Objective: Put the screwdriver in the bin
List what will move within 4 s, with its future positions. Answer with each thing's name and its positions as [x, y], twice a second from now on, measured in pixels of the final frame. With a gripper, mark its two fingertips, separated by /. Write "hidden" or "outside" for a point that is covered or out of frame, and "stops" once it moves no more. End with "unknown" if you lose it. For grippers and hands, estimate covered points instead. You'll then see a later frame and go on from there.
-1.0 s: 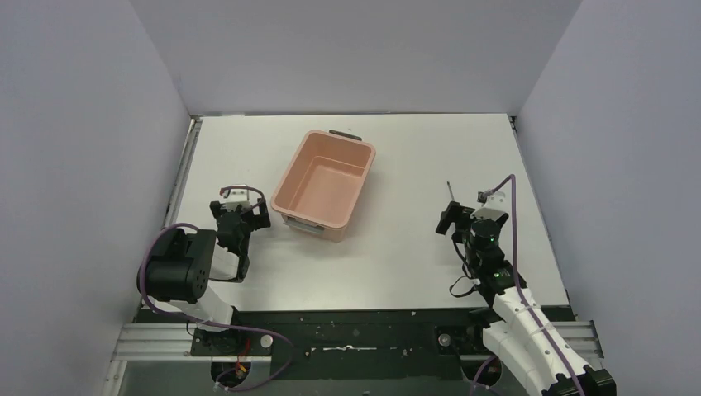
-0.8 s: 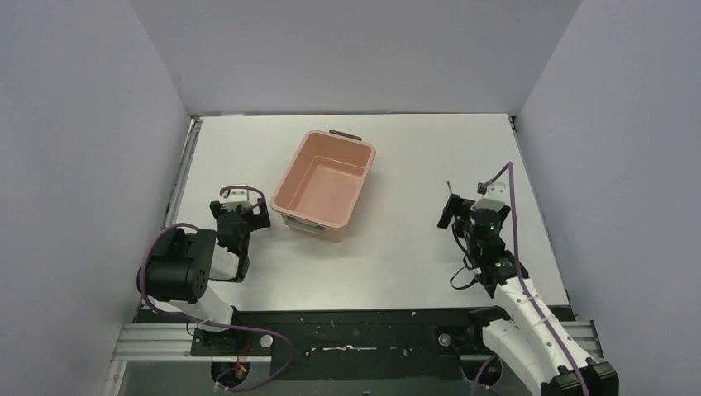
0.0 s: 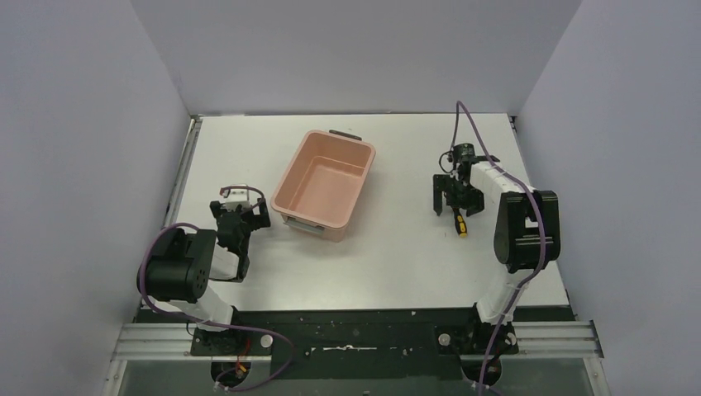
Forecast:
screwdriver with black and yellow handle: [456, 209] [451, 207] [360, 158] hidden hidden [314, 197] stops
right gripper: [438, 212]/[473, 212] [448, 215]/[457, 215] [358, 171]/[367, 171] [322, 176]/[331, 177] [317, 209]/[326, 210] [331, 197]/[354, 196] [365, 167]/[394, 169] [402, 217]/[446, 217] [421, 243]/[472, 243]

